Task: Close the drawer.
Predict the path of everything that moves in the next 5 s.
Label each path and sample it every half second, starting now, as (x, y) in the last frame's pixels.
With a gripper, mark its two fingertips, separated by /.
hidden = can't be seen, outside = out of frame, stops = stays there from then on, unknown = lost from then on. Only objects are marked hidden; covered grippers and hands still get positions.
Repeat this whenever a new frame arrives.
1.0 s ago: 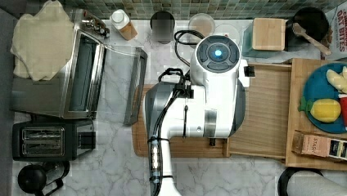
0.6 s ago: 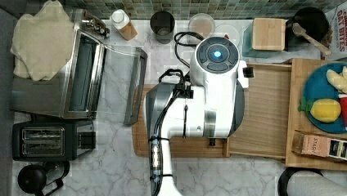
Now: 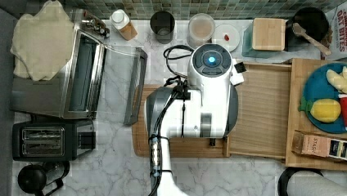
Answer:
wooden drawer with black handle: (259, 110) (259, 110) (259, 110) (259, 110) (260, 110) (263, 110) (279, 111) (304, 112) (313, 113) stops
gripper: (205, 98)/(200, 96) (203, 95)/(198, 94) (200, 91)/(195, 90) (197, 102)/(193, 101) (207, 105)/(202, 105) (216, 107)/(211, 106) (229, 107)/(224, 107) (264, 113)/(260, 113) (269, 114)/(265, 113) stops

